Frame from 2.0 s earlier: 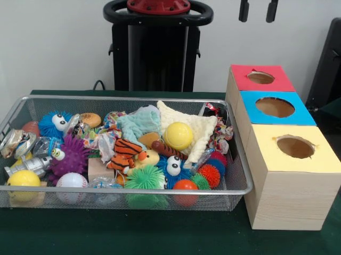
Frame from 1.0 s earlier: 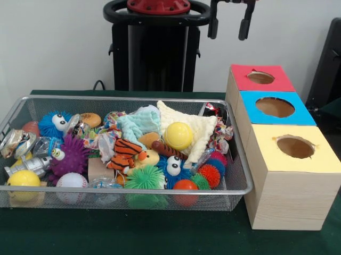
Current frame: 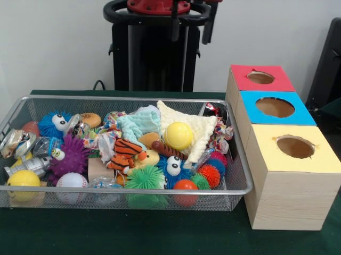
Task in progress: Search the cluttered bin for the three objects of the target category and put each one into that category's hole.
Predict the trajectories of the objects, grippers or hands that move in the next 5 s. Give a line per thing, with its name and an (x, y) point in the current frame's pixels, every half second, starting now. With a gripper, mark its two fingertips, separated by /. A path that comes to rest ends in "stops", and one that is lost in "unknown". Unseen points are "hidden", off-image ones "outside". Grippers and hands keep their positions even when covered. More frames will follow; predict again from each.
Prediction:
gripper: (199, 40)/(175, 38) (148, 40)/(124, 36) (116, 39)/(93, 35) (93, 41)/(71, 37) (69, 56)/(46, 51) (59, 81)/(36, 77) (82, 94)/(59, 91) (97, 101)/(76, 98) (101, 104)/(81, 103) (95, 106)/(75, 104) (92, 109)/(72, 108)

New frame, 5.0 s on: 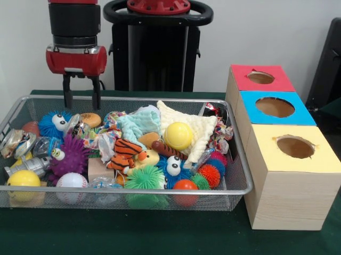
gripper: (92, 108)/(72, 107) (84, 113)/(65, 113) (66, 116)/(47, 116) (60, 122)/(41, 122) (66, 131)/(47, 130) (77, 139)/(58, 139) (86, 143)/(68, 143) (76, 142)/(58, 142) (62, 138)/(45, 138) (62, 139)/(44, 139) (66, 144)/(47, 145)

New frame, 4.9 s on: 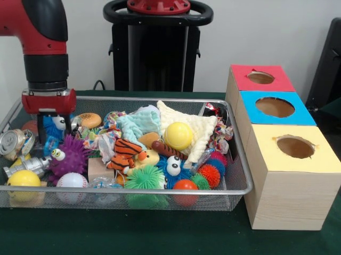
gripper: (66, 144)/(47, 144) (57, 146)/(57, 146) (57, 146)/(57, 146) (48, 123)/(48, 123) (34, 106)/(34, 106) (56, 112)/(40, 112) (66, 114)/(48, 115) (57, 124)/(40, 123) (48, 128)/(34, 125) (46, 133)/(33, 129) (47, 134)/(34, 130)

